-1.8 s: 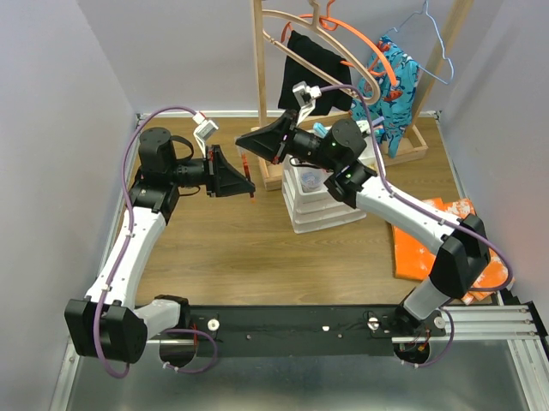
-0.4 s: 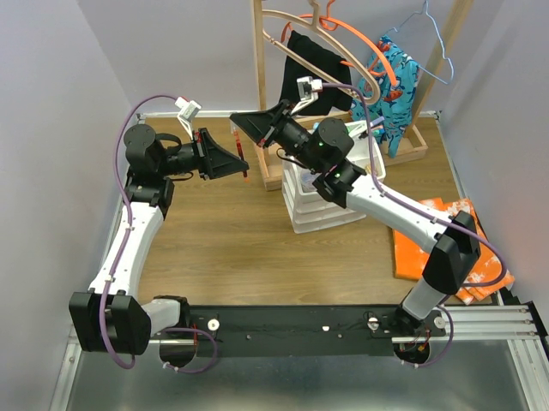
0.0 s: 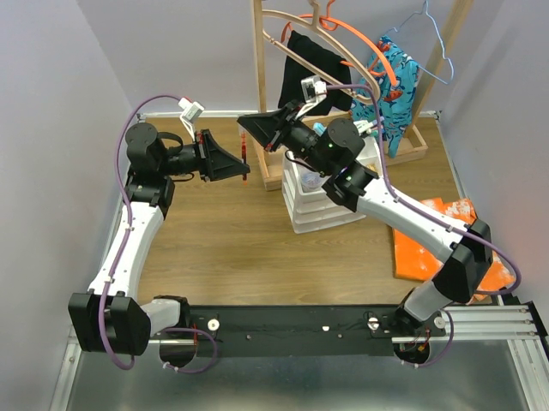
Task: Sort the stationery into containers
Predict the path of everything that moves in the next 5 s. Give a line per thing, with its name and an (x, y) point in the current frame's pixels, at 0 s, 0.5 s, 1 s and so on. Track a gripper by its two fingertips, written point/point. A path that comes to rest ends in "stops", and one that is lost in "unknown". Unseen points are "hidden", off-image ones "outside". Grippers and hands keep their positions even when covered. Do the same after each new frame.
red pen with clear cap: (244, 154) (243, 156) (245, 156) (248, 154) (248, 159) (246, 163) (245, 163) (244, 166) (245, 168) (247, 162) (239, 145)
robot's left gripper: (249, 165)/(249, 165) (250, 166)/(250, 167) (250, 167)/(250, 167) (250, 164)/(250, 165) (253, 167)/(253, 167) (248, 172)/(249, 173) (249, 171)/(249, 171) (244, 176)/(245, 176) (247, 179)/(248, 179) (250, 173)/(250, 173) (240, 145)/(240, 146)
robot's right gripper: (239, 120)/(239, 120) (237, 127)/(237, 127) (241, 129)/(241, 129) (242, 126)/(242, 126) (244, 131)/(244, 131) (248, 141)/(248, 141) (243, 140)/(243, 140) (244, 147)/(244, 147) (242, 158)/(250, 157) (241, 169)/(263, 158) (235, 214)/(249, 192)

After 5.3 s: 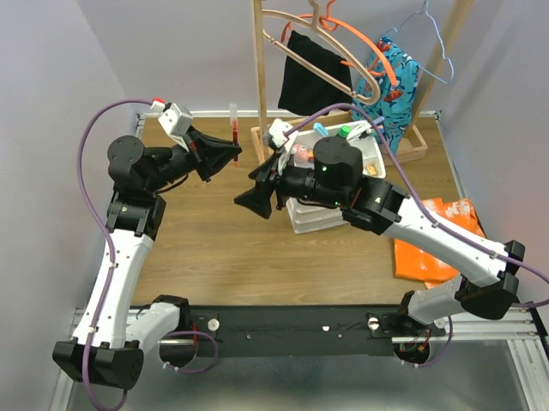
red pen with clear cap: (234, 135) (237, 136) (240, 138) (240, 140) (241, 140) (240, 141) (262, 127) (312, 123) (353, 122) stops
robot's left gripper: (240, 145)/(240, 145) (244, 147)/(244, 148) (245, 149)/(245, 150) (245, 150)/(246, 151) (246, 151)/(246, 151) (246, 151)/(247, 151) (243, 147)/(248, 154) (235, 140)/(251, 162) stops
robot's right gripper: (235, 198)/(248, 175) (241, 161)/(255, 140) (229, 151)/(242, 131) (229, 147)/(241, 130) (231, 138)/(238, 128) (234, 131)/(235, 130) (242, 127)/(242, 127) (310, 112)/(310, 112) (349, 110)/(349, 110) stops

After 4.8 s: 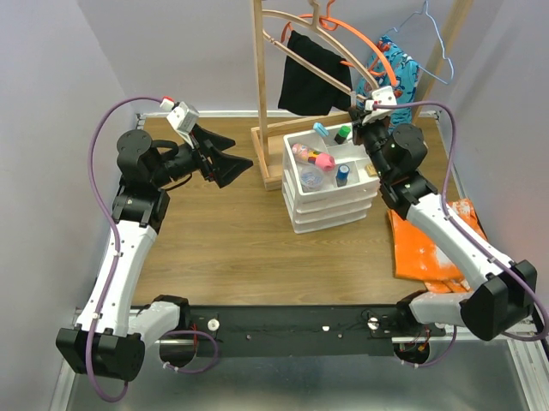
red pen with clear cap: (354, 119) (351, 126) (353, 129) (358, 130) (353, 128) (349, 126) stops
robot's left gripper: (236, 141)/(252, 159) (236, 143)/(252, 160) (236, 145)/(252, 161) (236, 144)/(252, 161) (236, 143)/(252, 160) (237, 141)/(253, 158) (231, 146)/(250, 161) (212, 154)/(237, 165) (209, 162)/(234, 169) (221, 156)/(245, 164) (243, 148)/(266, 158)
robot's right gripper: (354, 106)/(354, 106) (350, 115)/(350, 115) (352, 120)/(352, 120) (356, 122)/(359, 121) (354, 127)/(364, 125) (362, 122)/(377, 118) (372, 172)/(396, 163) (397, 191)/(430, 187) (415, 185)/(450, 193) (405, 171)/(434, 177) (386, 166)/(409, 170)

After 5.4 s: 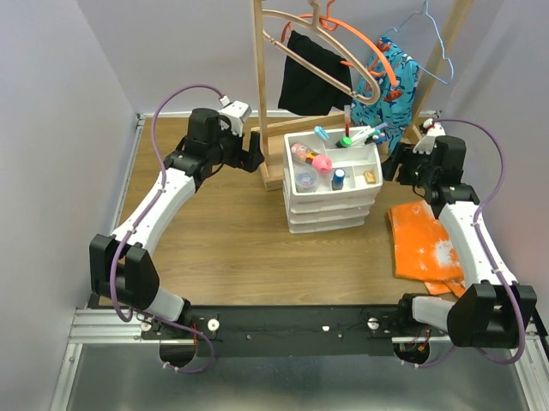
clear tube with pink cap: (311, 158) (311, 158) (310, 158) (310, 158) hidden hidden hidden hidden (299, 143) stops
robot's left gripper: (241, 148)/(264, 158) (230, 149)/(255, 158) (277, 137)/(289, 167) (315, 173)/(311, 187) (330, 173)/(326, 183) (335, 171)/(333, 177) (331, 171)/(329, 175) (330, 167)/(330, 168) (309, 124)/(309, 124) (302, 121)/(309, 133) (273, 80)/(297, 110)
robot's right gripper: (379, 167)/(398, 168) (405, 170)/(432, 181) (406, 170)/(433, 180) (406, 173)/(434, 183) (404, 180)/(431, 189) (403, 182)/(430, 192) (403, 181)/(430, 191) (403, 181)/(431, 191) (403, 181)/(430, 191) (402, 181)/(429, 192) (406, 172)/(435, 182)

